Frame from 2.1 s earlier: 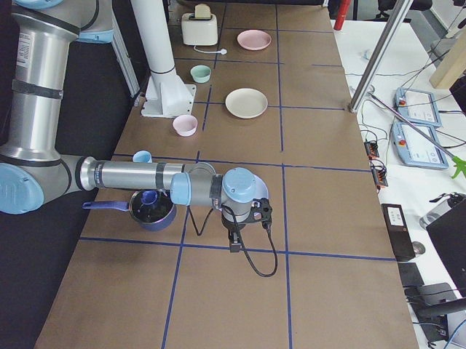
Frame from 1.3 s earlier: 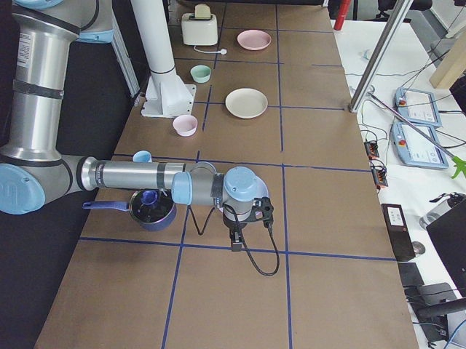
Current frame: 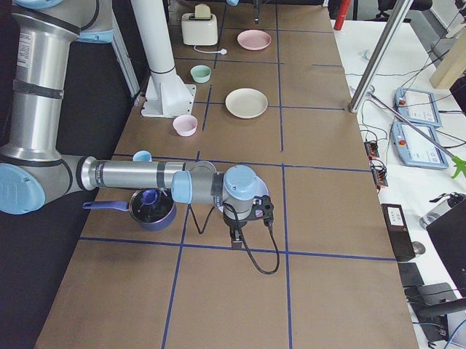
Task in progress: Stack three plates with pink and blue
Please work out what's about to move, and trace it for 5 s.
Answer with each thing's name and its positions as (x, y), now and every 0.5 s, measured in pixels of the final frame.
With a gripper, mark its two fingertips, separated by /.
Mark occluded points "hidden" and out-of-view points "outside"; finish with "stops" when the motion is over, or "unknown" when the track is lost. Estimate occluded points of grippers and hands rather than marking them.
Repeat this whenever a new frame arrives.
pink plate: (254, 40) (254, 40) (256, 41) (262, 42) (265, 53) (261, 78) (252, 95) (250, 98) (247, 101) stops
robot's left gripper: (253, 26)/(252, 30) (251, 36)/(250, 41) (250, 42)/(250, 43) (252, 43)/(252, 43) (262, 46)/(262, 46) (257, 75)/(257, 75) (249, 88)/(249, 88) (246, 90)/(246, 90) (243, 88)/(243, 90) (256, 67)/(256, 70) (266, 31)/(262, 37)

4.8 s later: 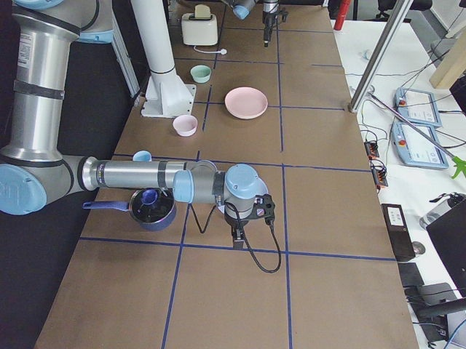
robot's left gripper: (264, 48)/(262, 53) (261, 12)/(257, 18) outside/(241, 3) outside/(236, 1) stops
robot's right gripper: (234, 218)/(236, 243) (239, 214)/(242, 239) (242, 211)/(245, 235) (242, 210)/(245, 235) (242, 210)/(245, 235) (242, 210)/(245, 235) (242, 211)/(245, 235) (241, 211)/(244, 236) (240, 210)/(242, 235) stops

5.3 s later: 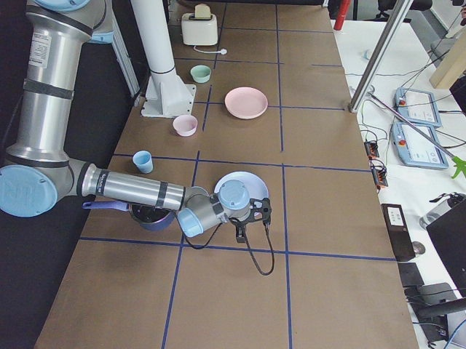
blue plate: (241, 195) (241, 195) (241, 195) (243, 191) (254, 168) (264, 146) (263, 130) (256, 118) (249, 106) (246, 101) (246, 101)
robot's right gripper: (243, 213)/(243, 236) (240, 211)/(239, 233) (241, 210)/(240, 229) (241, 216)/(241, 222) (241, 209)/(241, 210) (259, 173)/(258, 174) (263, 133)/(262, 134) (247, 112)/(247, 113) (238, 110)/(238, 111) (243, 108)/(240, 115) (254, 103)/(249, 117)

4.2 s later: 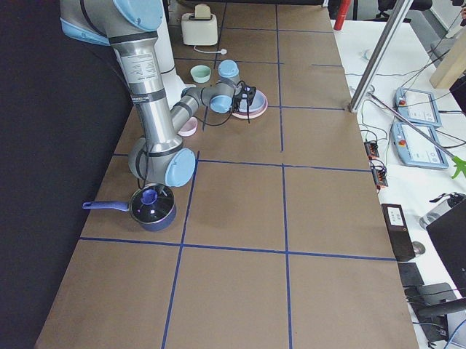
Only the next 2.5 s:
robot's right gripper: (238, 110)/(238, 111) (248, 105)/(244, 116) (260, 107)/(257, 122) (271, 140)/(273, 157) (252, 194)/(258, 216) (230, 218)/(236, 242)

